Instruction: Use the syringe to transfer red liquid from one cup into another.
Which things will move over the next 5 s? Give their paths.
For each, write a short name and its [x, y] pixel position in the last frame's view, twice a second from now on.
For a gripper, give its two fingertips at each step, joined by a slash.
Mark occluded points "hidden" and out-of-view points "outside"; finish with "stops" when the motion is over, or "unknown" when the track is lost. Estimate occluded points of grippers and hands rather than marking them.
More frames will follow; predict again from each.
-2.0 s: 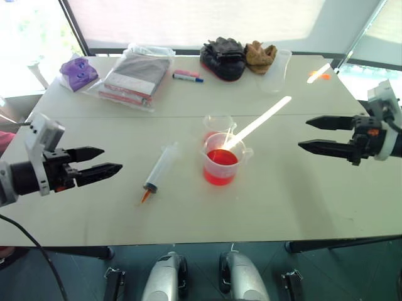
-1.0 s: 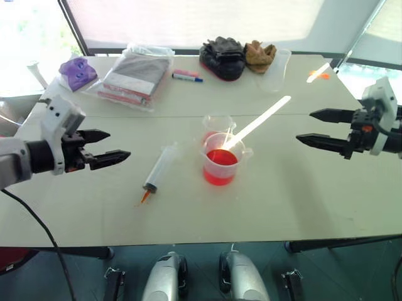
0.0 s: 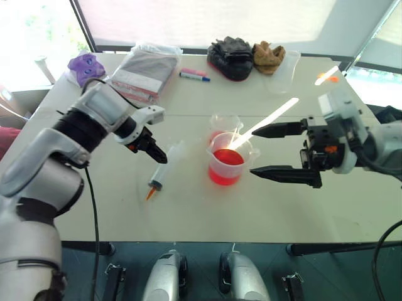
clear syringe with orange tip: [166, 166] [166, 166] [166, 168] [173, 121] [198, 37] [240, 84] [238, 101] [243, 118] [242, 127] [239, 129] [237, 127]
left gripper: [166, 163]/[161, 154] [180, 166]/[170, 153] [177, 171]/[166, 159] [184, 120]/[172, 110] [211, 35]/[197, 27] [250, 93]/[237, 81] [247, 110]/[235, 97] [251, 124]/[240, 111] [250, 133]/[238, 118] [247, 137]/[236, 123] [244, 137]/[234, 124]
right gripper: [249, 171]/[251, 133] [251, 162]/[258, 129] [252, 159]/[261, 126] [276, 116]/[294, 87] [312, 34]/[346, 7] [272, 44]/[302, 4] [265, 67]/[291, 22] [252, 81]/[275, 38] [246, 92]/[267, 51] [240, 97]/[256, 68] [239, 94]/[241, 89]

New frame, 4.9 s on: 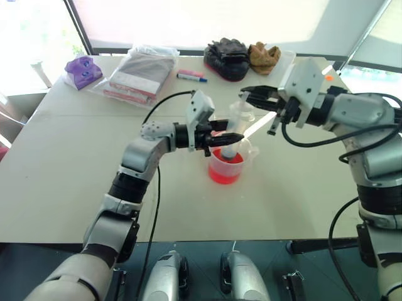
clear syringe with orange tip: [237, 128] [237, 126] [237, 126] [239, 100] [240, 60] [235, 60] [240, 83] [241, 85] [240, 86] [239, 88] [236, 88]
left gripper: [244, 137]/[234, 124] [243, 138]/[233, 125] [243, 141]/[232, 128] [246, 114]/[235, 101] [251, 73]/[237, 61] [242, 75]/[231, 65] [246, 96]/[234, 86] [247, 98]/[235, 88] [247, 99]/[235, 89] [246, 99]/[235, 90] [245, 96]/[233, 88]
right gripper: [239, 95]/[241, 90] [240, 90]/[243, 82] [242, 90]/[251, 71] [258, 91]/[276, 62] [279, 90]/[298, 65] [288, 70]/[312, 46] [265, 45]/[288, 18] [252, 48]/[269, 24] [249, 49]/[255, 36] [245, 51]/[246, 44] [242, 56]/[243, 50]

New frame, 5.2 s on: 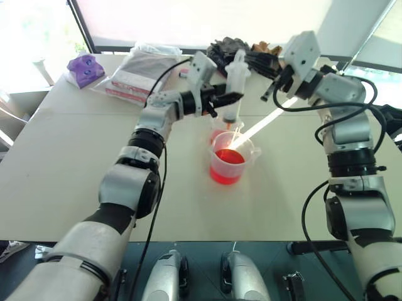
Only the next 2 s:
clear syringe with orange tip: [235, 88] [227, 68] [222, 65] [173, 91] [165, 153]
left gripper: [244, 95]/[232, 87] [236, 75]/[224, 66] [232, 69]/[219, 62] [183, 89]/[174, 84] [174, 148]/[165, 143]
right gripper: [241, 58]/[242, 53] [232, 75]/[234, 70] [264, 74]/[286, 42] [276, 94]/[296, 69] [263, 149]/[268, 124]

